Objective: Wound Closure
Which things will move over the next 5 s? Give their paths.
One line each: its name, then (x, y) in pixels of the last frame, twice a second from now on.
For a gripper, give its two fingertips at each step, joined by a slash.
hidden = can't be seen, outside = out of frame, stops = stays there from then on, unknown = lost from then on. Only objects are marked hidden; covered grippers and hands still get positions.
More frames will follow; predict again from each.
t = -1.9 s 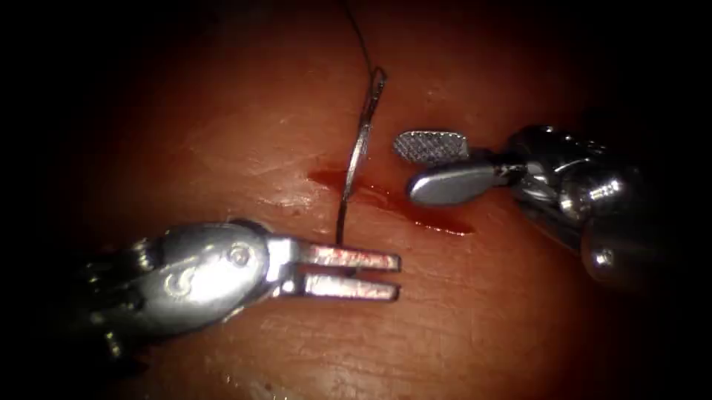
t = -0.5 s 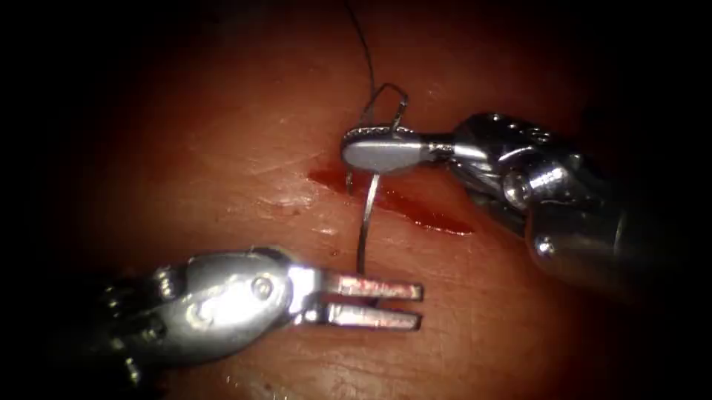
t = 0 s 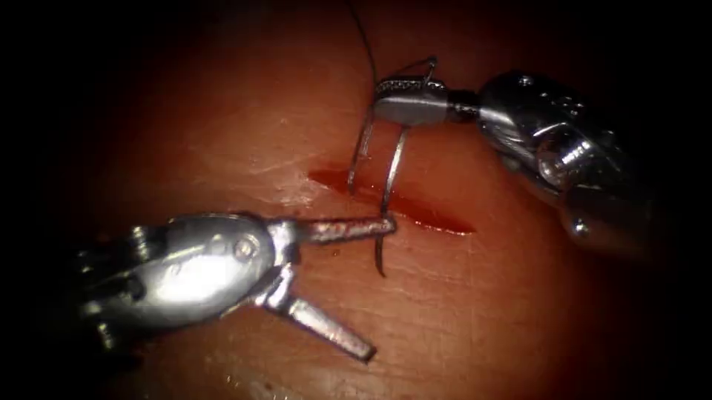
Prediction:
curved suture needle: (397, 164) (402, 143) (385, 144) (390, 137) (394, 129) (408, 123) (423, 121) (422, 127) (413, 137) (407, 143) (407, 144)
gray suture thread: (369, 94) (367, 106) (365, 102) (367, 101) (369, 100) (371, 99) (373, 98) (369, 98) (360, 98) (355, 106) (358, 111)
left gripper: (395, 224)/(372, 356) (377, 244)/(376, 260) (370, 218)/(368, 230) (366, 192)/(359, 240) (362, 167)/(350, 249) (332, 171)/(326, 217) (338, 206)/(336, 219) (364, 200)/(361, 211) (373, 194)/(369, 204) (375, 196)/(371, 204) (364, 201)/(357, 206)
right gripper: (377, 88)/(375, 107) (395, 47)/(392, 69) (390, 68)/(386, 88) (401, 52)/(395, 72) (411, 35)/(405, 56) (424, 25)/(419, 47) (434, 22)/(429, 45) (426, 30)/(422, 57) (411, 39)/(408, 67) (404, 45)/(401, 72) (404, 46)/(401, 74)

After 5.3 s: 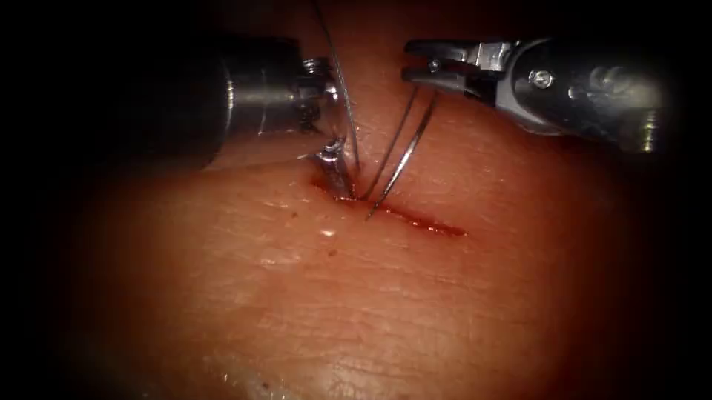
curved suture needle: (408, 144) (411, 130) (376, 138) (371, 142) (367, 147) (373, 149) (374, 150) (376, 150) (381, 145) (376, 146) (371, 148)
gray suture thread: (363, 111) (356, 111) (349, 106) (351, 103) stops
left gripper: (353, 202)/(344, 206) (339, 209)/(332, 212) (336, 212)/(328, 216) (330, 200)/(322, 203) (325, 187)/(315, 190) (312, 180)/(302, 184) (319, 166)/(309, 171) (325, 253)/(316, 258) (331, 305)/(323, 310) stops
right gripper: (405, 47)/(402, 74) (407, 36)/(403, 62) (368, 46)/(364, 72) (362, 48)/(357, 75) (355, 51)/(351, 77) (364, 55)/(359, 81) (363, 57)/(359, 84) (365, 56)/(362, 82) (372, 44)/(369, 70) (368, 44)/(364, 69) (363, 43)/(358, 68)

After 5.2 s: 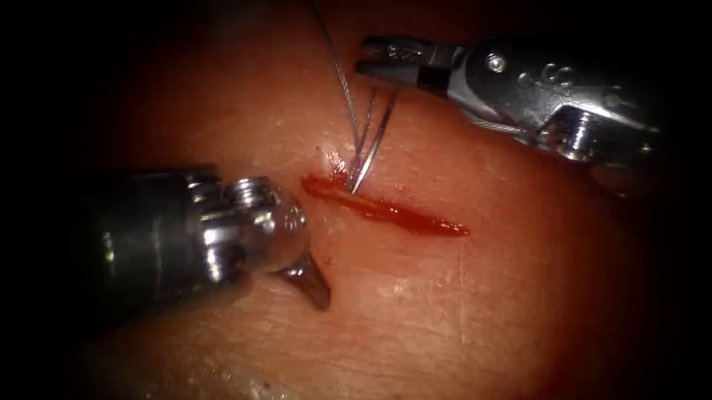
curved suture needle: (369, 149) (364, 155) (353, 169) (346, 186) (348, 189) (350, 188) (336, 209) (301, 331) (255, 309) (209, 287) (175, 254)
gray suture thread: (353, 100) (350, 98) (335, 97) (313, 103) (304, 112) (342, 106) (315, 111) (339, 178) (333, 170) (327, 162) (322, 153)
left gripper: (329, 303)/(322, 309) (314, 301)/(307, 307) (274, 287)/(267, 296) (256, 262)/(243, 296) (278, 236)/(251, 330) (340, 222)/(322, 316) (350, 253)/(345, 278) (324, 392)/(313, 399) (252, 359)/(234, 378) (180, 326)/(156, 358) (126, 282)/(99, 324)
right gripper: (362, 43)/(356, 68) (357, 55)/(350, 78) (343, 75)/(335, 97) (337, 105)/(326, 133) (355, 124)/(333, 172) (374, 129)/(355, 182) (386, 132)/(367, 183) (380, 150)/(364, 206) (367, 165)/(355, 206) (353, 181)/(347, 207) (344, 192)/(340, 210)

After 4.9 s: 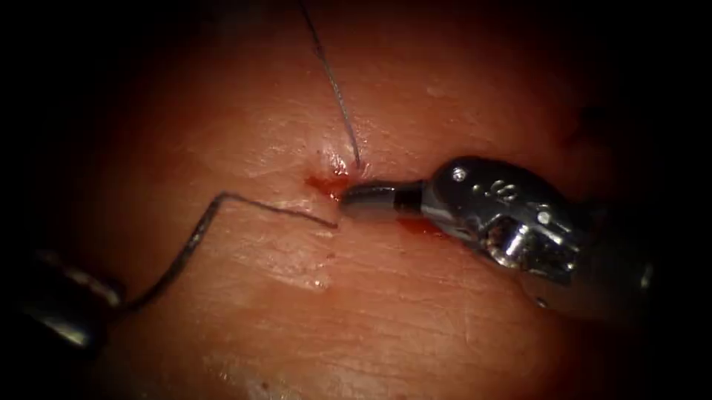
curved suture needle: (172, 269) (184, 193) (195, 118) (205, 56) (202, 49) (195, 46) (211, 54) hidden hidden (162, 39) (169, 49)
gray suture thread: (323, 156) (321, 142) (319, 128) (318, 117) (317, 117) (307, 127) (286, 163) (289, 151) (297, 133) (303, 133) (303, 190)
left gripper: (122, 299)/(93, 341) (142, 213)/(120, 255) (161, 127)/(147, 170) (179, 57)/(170, 99) (179, 47)/(170, 87) (170, 50)/(162, 88) (192, 80)/(188, 114) (162, 60)/(158, 90) (138, 42)/(133, 69) (147, 51)/(144, 79) (157, 68)/(156, 95)
right gripper: (343, 193)/(340, 208) (348, 187)/(341, 217) (354, 180)/(341, 226) (355, 174)/(336, 238) (325, 190)/(309, 244) (293, 232)/(290, 247) (218, 297)/(215, 316) (253, 261)/(244, 329) (320, 197)/(302, 287) (330, 212)/(319, 253) outside

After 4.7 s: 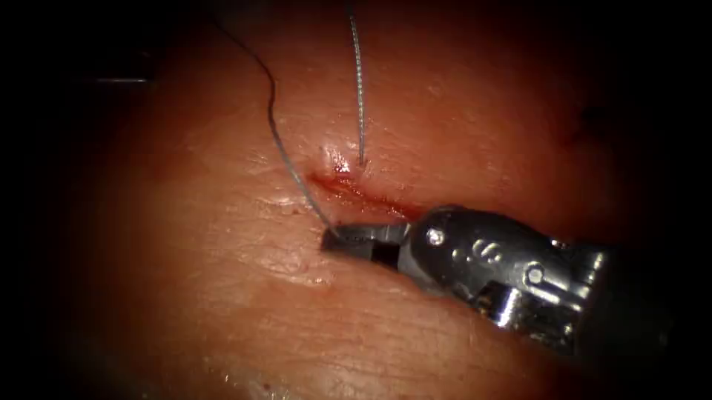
curved suture needle: (162, 39) (174, 56) (171, 60) (173, 62) (176, 65) (178, 67) (177, 68) stops
gray suture thread: (306, 133) (300, 228) (265, 206) (265, 206) (269, 186) (288, 200) (283, 219) (270, 217) (267, 217) (263, 214) (274, 218)
left gripper: (152, 57)/(150, 84) (160, 76)/(159, 102) (158, 82)/(158, 109) (161, 84)/(160, 111) (164, 86)/(162, 113) (166, 89)/(166, 116) (165, 90)/(165, 117) (162, 90)/(162, 117) stops
right gripper: (326, 231)/(322, 246) outside (353, 302)/(337, 360) (368, 209)/(346, 294) (318, 221)/(306, 269) outside (392, 339)/(376, 399) (364, 287)/(346, 354) (318, 200)/(296, 280) outside outside

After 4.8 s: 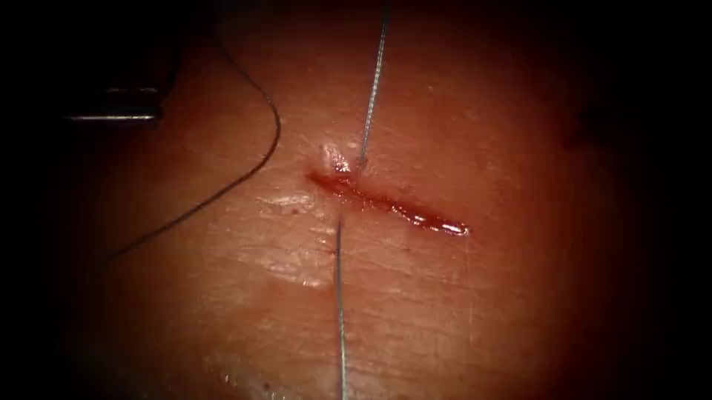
right gripper: outside (402, 240)/(383, 329) (333, 207)/(311, 289) (353, 299)/(349, 325) (370, 292)/(364, 338) (385, 260)/(374, 346) (344, 214)/(328, 298) (336, 253)/(332, 281) (356, 252)/(351, 288) (379, 236)/(370, 299) (402, 219)/(389, 309)

